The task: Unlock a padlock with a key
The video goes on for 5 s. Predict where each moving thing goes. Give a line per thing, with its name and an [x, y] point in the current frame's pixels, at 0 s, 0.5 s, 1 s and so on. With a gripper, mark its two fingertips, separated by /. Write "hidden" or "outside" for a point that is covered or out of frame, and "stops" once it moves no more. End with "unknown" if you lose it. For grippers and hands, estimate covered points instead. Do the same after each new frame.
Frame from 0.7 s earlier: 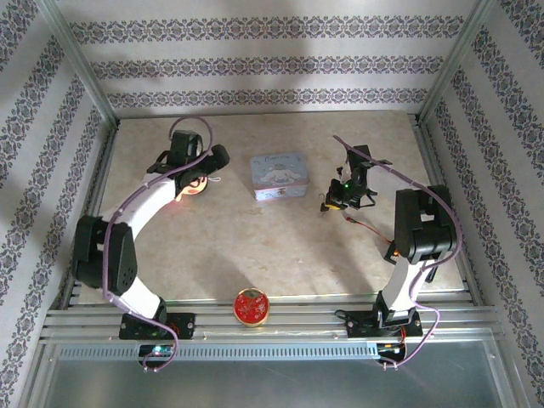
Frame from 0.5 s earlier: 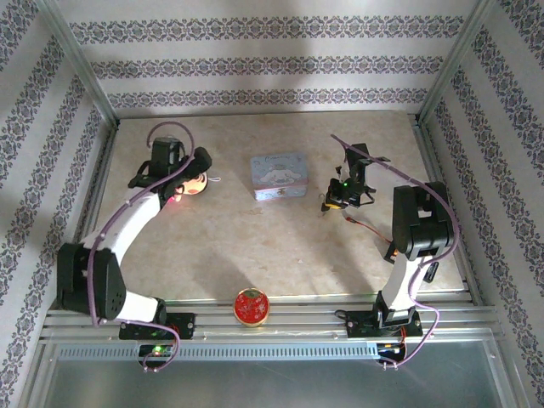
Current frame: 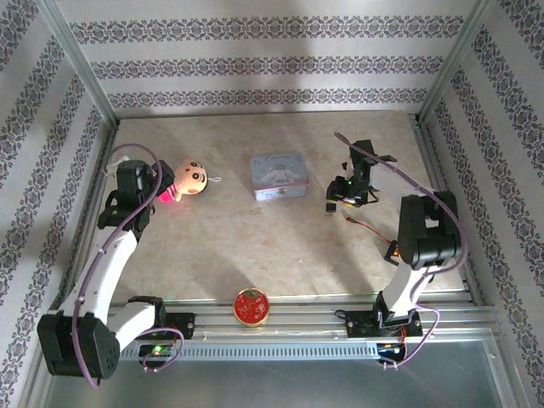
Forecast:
robot's left gripper: [136, 187]/[162, 168] [127, 203]/[153, 185] [135, 206]/[163, 194] [145, 196]/[175, 190] [149, 194]/[179, 191] [160, 196]/[188, 196] [171, 183]/[198, 188] [163, 187]/[192, 188] stops
robot's right gripper: [330, 198]/[343, 201] [355, 189]/[384, 197] [375, 203]/[406, 213] [379, 204]/[412, 212] [378, 204]/[412, 211] [379, 204]/[412, 211] [378, 204]/[410, 210] [371, 198]/[402, 203] [369, 195]/[400, 198] [353, 197]/[381, 196] [347, 182]/[374, 179]

